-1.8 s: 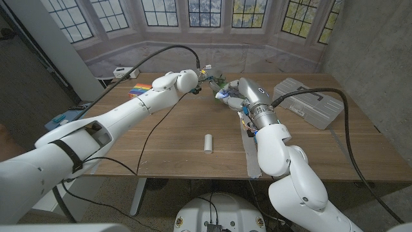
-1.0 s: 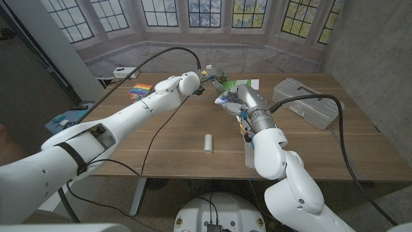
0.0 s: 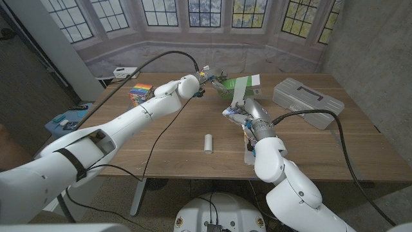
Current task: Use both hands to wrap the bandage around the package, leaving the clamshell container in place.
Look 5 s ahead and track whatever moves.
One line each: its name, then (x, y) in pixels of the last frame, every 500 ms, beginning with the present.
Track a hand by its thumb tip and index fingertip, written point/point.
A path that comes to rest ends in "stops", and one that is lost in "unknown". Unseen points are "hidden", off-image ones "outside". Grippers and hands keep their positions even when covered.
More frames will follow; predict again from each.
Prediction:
green and white box: (239, 86) (240, 85) (241, 84) (243, 83) (244, 82) (246, 83) (246, 84) (247, 86) (247, 89) (248, 92) (247, 93)
left robot hand: (226, 90)/(227, 77) (226, 90)/(228, 77) (227, 90)/(228, 76) (228, 89)/(229, 75) (229, 89)/(230, 75) (230, 91)/(231, 76) (230, 92)/(232, 77) (230, 94)/(233, 79) (230, 97)/(234, 81) (229, 99)/(235, 84) (228, 100)/(234, 86)
right robot hand: (224, 114)/(226, 111) (230, 119)/(232, 116) (236, 125)/(238, 122) (241, 129)/(243, 126) (246, 131)/(248, 127) (250, 130)/(252, 127) (252, 129)/(254, 126) (254, 127)/(256, 124) (256, 125)/(258, 122) (259, 122)/(261, 119) (262, 119)/(263, 116)

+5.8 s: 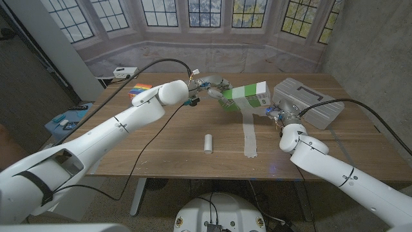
green and white box: (245, 96) (244, 100) (243, 103) (242, 106) (242, 109) (241, 112) (241, 115) (241, 116) (240, 117) stops
left robot hand: (226, 102)/(232, 88) (225, 105)/(232, 92) (224, 107)/(231, 94) (224, 110)/(230, 96) (223, 113)/(229, 99) (223, 116)/(229, 101) (222, 118)/(229, 103) (222, 119)/(229, 104) (221, 119)/(229, 105) stops
right robot hand: (267, 114)/(268, 110) (269, 112)/(270, 108) (269, 109)/(271, 105) (269, 105)/(271, 102) (268, 102)/(270, 99) (267, 99)/(270, 95) (267, 95)/(269, 92) (265, 90)/(268, 87) (264, 87)/(267, 84) (263, 83)/(266, 81) (263, 80)/(265, 77)

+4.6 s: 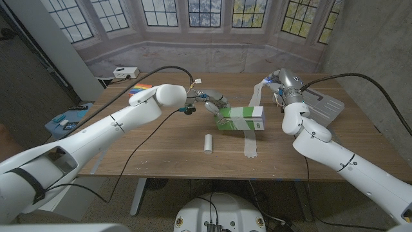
green and white box: (240, 119) (239, 121) (239, 121) (238, 122) (238, 122) (239, 122) (239, 120) (238, 117) (239, 115) (239, 113) (238, 110)
white bandage strip: (249, 117) (248, 117) (248, 116) (248, 116) (248, 115) (248, 114) (247, 114) (246, 112) (246, 110) (246, 108) (244, 106)
left robot hand: (221, 120)/(229, 107) (221, 121)/(229, 108) (221, 121)/(229, 109) (221, 121)/(228, 110) (221, 121)/(228, 110) (222, 122)/(229, 110) (222, 121)/(228, 109) (223, 120)/(228, 107) (223, 117)/(227, 105) (224, 115)/(228, 103) (223, 111)/(228, 100)
right robot hand: (263, 82)/(266, 80) (263, 80)/(265, 77) (262, 78)/(264, 75) (261, 77)/(263, 74) (260, 76)/(262, 73) (259, 75)/(261, 72) (257, 76)/(260, 72) (256, 76)/(258, 72) (254, 76)/(257, 72) (252, 78)/(255, 74) (248, 81)/(250, 77)

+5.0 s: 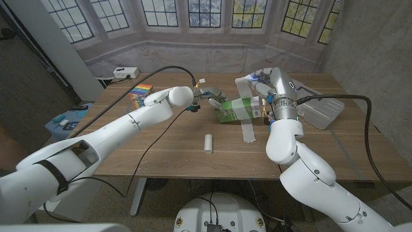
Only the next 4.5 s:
green and white box: (238, 110) (238, 108) (236, 106) (234, 104) (233, 102) (231, 100) (231, 98) stops
white bandage strip: (244, 106) (242, 105) (240, 106) (239, 108) stops
left robot hand: (223, 111)/(228, 100) (223, 110)/(227, 99) (222, 109)/(225, 97) (221, 108)/(224, 96) (219, 106)/(223, 94) (217, 103)/(220, 91) (216, 101)/(220, 89) stops
right robot hand: (248, 81)/(250, 77) (245, 84)/(248, 81) (240, 90)/(243, 86) (235, 96)/(238, 92) (231, 104)/(234, 101) (233, 110)/(236, 108) (236, 116)/(239, 114) (238, 121)/(242, 118) stops

